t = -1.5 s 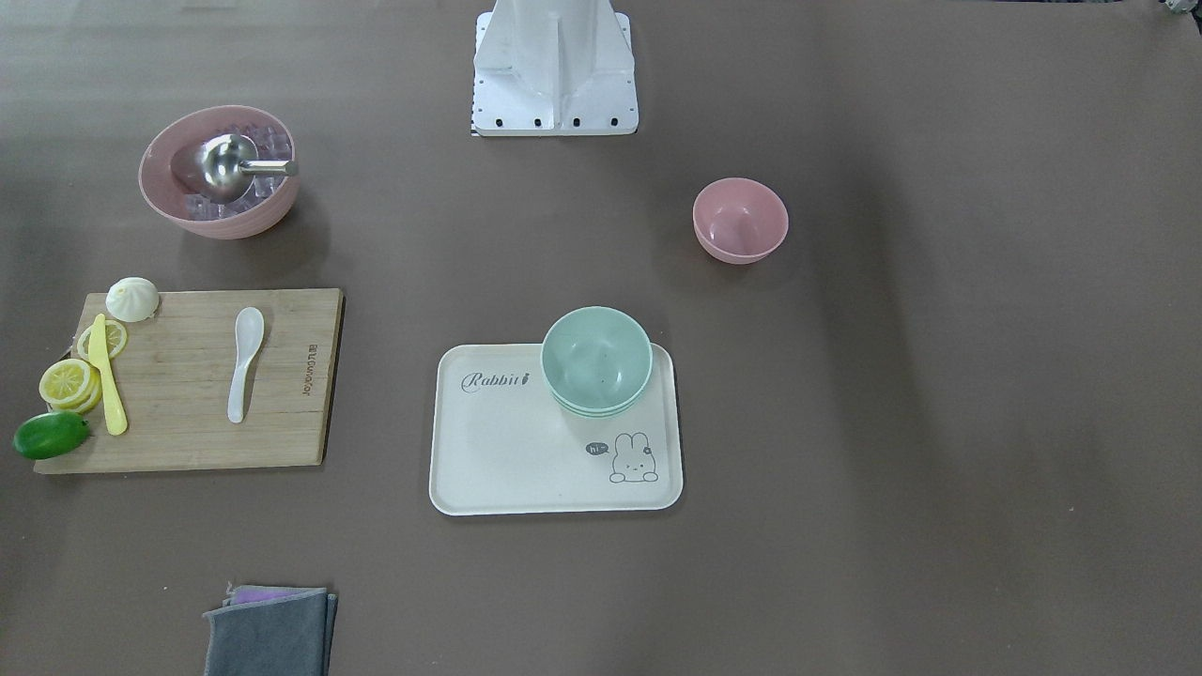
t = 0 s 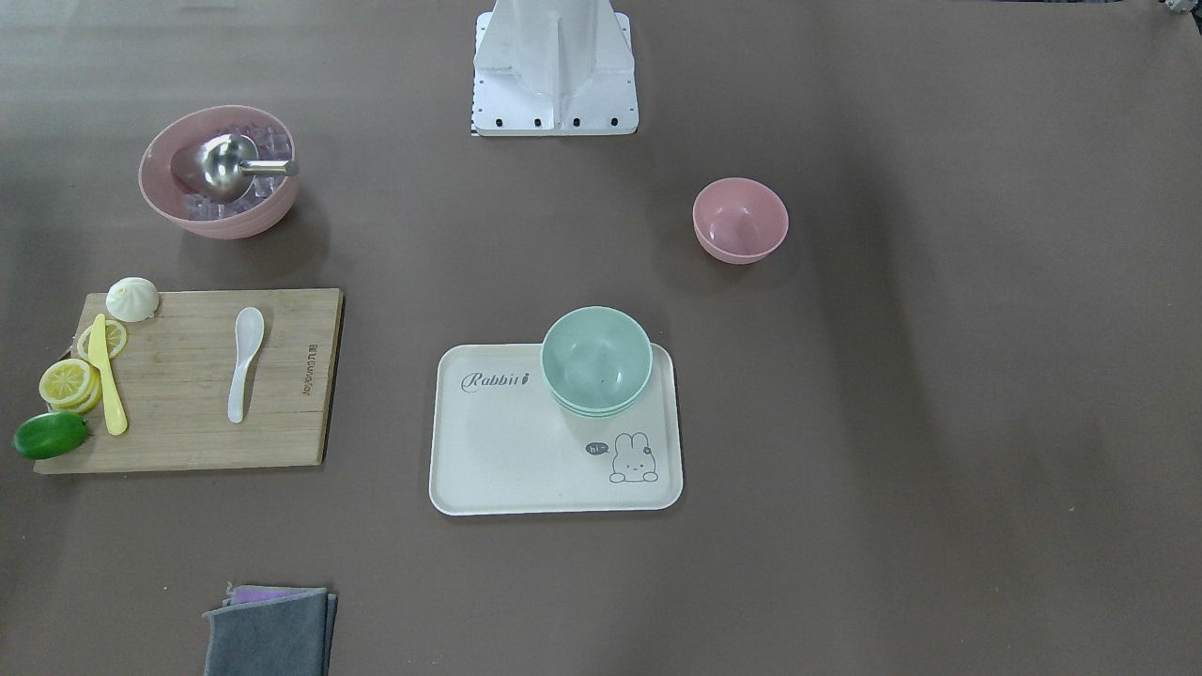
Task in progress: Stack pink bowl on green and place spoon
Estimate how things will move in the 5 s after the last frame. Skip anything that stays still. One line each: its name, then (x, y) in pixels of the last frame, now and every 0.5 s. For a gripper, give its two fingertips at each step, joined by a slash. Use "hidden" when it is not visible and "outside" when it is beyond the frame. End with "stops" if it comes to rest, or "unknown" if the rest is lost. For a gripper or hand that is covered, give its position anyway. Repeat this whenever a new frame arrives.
robot's left gripper: outside outside outside/(1181, 309) (963, 266)/(903, 269) (809, 236)/(755, 240) (815, 227)/(763, 231) (792, 217)/(747, 218) (776, 209)/(769, 209) (811, 199)/(809, 199) (797, 217)/(795, 217) (789, 226)/(787, 226)
robot's right gripper: outside outside outside outside outside (14, 352)/outside (135, 357)/(53, 363) (173, 359)/(91, 364) (220, 366)/(140, 370) (273, 386)/(197, 388) (275, 382)/(206, 384)

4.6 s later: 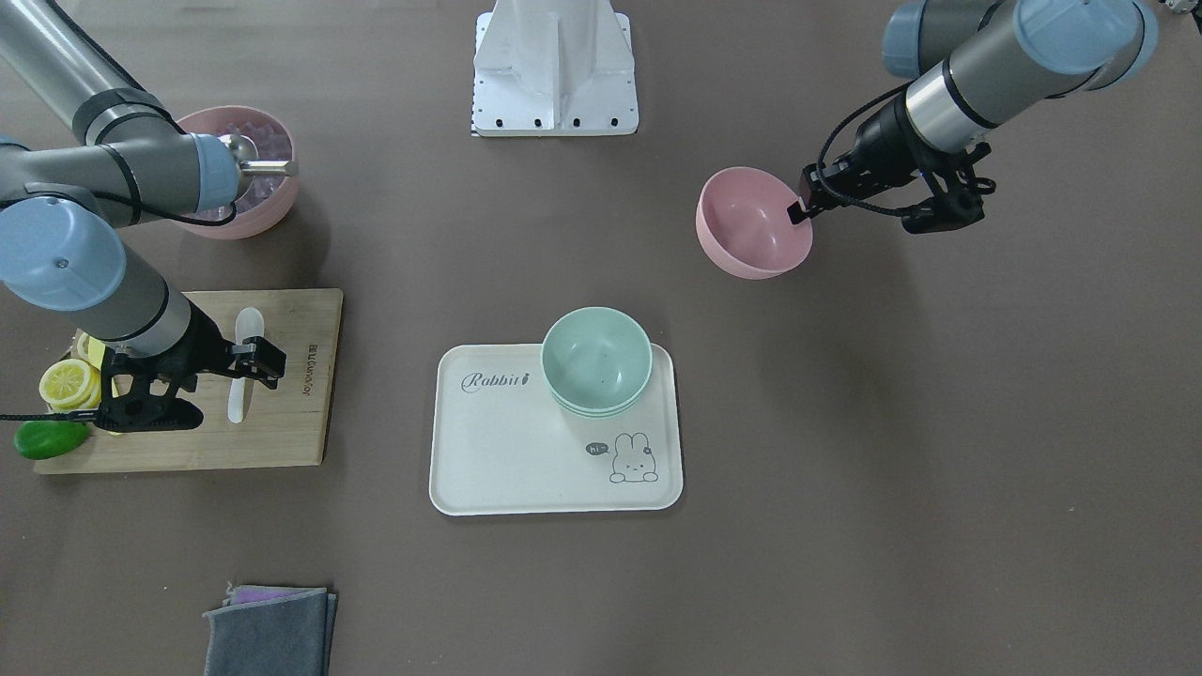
small pink bowl: (753, 223) (751, 225) (749, 227) (748, 229) (732, 243) (699, 266) (651, 296) (605, 325) (601, 336) (598, 347) (597, 349)
white spoon: (244, 359) (244, 359) (243, 359) (242, 359) (240, 370) (241, 378) (244, 381) (248, 385) (254, 386) (260, 387) (343, 377)
robot's left gripper: (794, 220)/(792, 220) (789, 226)/(787, 226) (789, 227)/(787, 227) (789, 226)/(787, 227) (787, 230)/(785, 230) (730, 276)/(728, 276) (676, 311)/(674, 311) (652, 323)/(650, 323) (645, 324)/(642, 324) (662, 330)/(620, 330) (752, 347)/(691, 352)
robot's right gripper: (275, 386)/(201, 388) (273, 381)/(206, 383) (264, 381)/(220, 382) (256, 381)/(243, 382) (254, 390)/(241, 391) (254, 404)/(241, 405) (258, 408)/(244, 408) (261, 409)/(247, 410) (261, 409)/(248, 410) (269, 410)/(255, 411) (339, 408)/(325, 408)

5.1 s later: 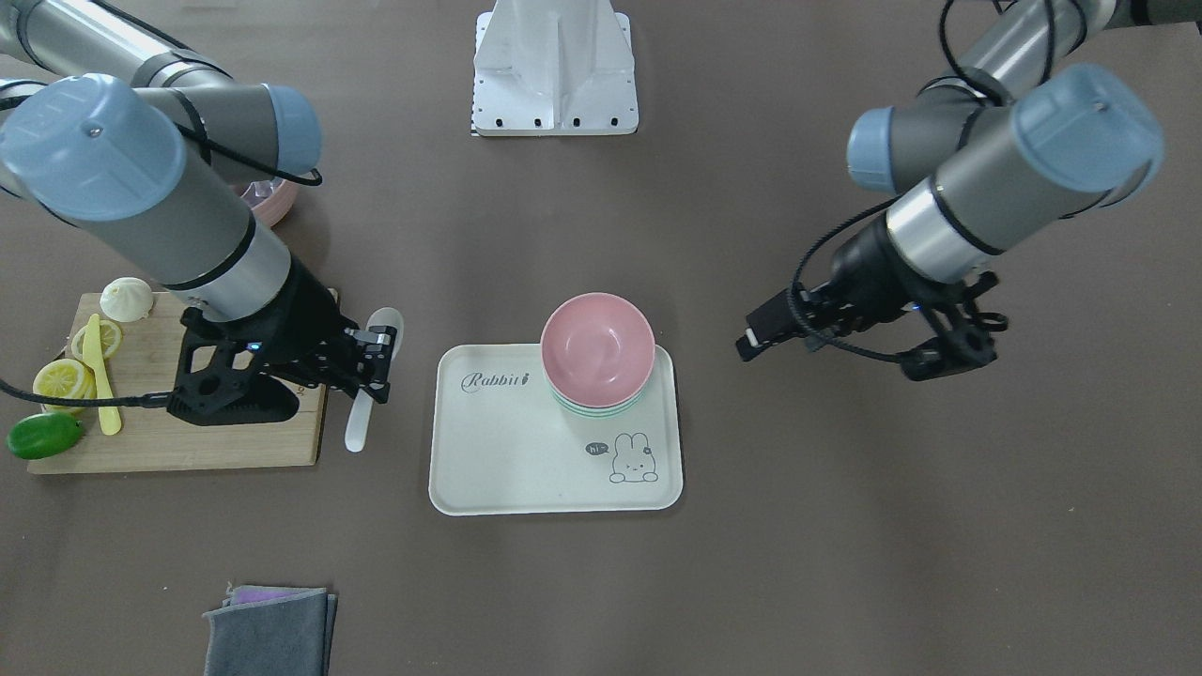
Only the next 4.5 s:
white spoon: (372, 374) (534, 385) (593, 370) (598, 374) (591, 383) stops
robot's left gripper: (809, 347)/(750, 353) (990, 332)/(937, 333) (1041, 329)/(988, 328) (1051, 331)/(997, 331) (1140, 351)/(1081, 353) outside outside outside outside outside
robot's right gripper: (383, 403)/(368, 404) (547, 420)/(533, 421) (614, 397)/(601, 398) (611, 383)/(573, 385) (543, 368)/(467, 372) (276, 366)/(182, 370) outside outside outside outside

